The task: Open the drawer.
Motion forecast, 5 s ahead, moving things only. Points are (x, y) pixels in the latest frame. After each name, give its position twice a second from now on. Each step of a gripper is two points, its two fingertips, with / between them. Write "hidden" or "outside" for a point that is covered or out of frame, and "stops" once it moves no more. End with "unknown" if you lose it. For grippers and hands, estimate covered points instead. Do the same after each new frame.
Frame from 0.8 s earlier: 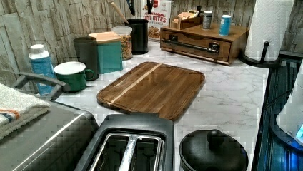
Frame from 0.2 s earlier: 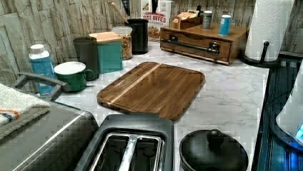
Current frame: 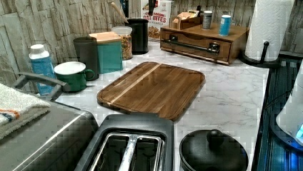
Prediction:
black robot gripper: (127, 18)/(151, 15) (147, 24)/(164, 21) (167, 26)/(182, 22) (181, 29)/(194, 24) (178, 34)/(189, 28) (173, 40)/(183, 33) (171, 43)/(182, 36) (175, 43)/(187, 37) (177, 46)/(190, 39) (178, 50)/(190, 44) (178, 58)/(189, 51)

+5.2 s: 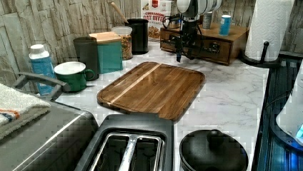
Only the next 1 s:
wooden drawer with black handle: (199, 44) (196, 46) (190, 49)
black robot gripper: (178, 62)/(189, 55) (177, 63)/(189, 56) (169, 65)/(182, 58)

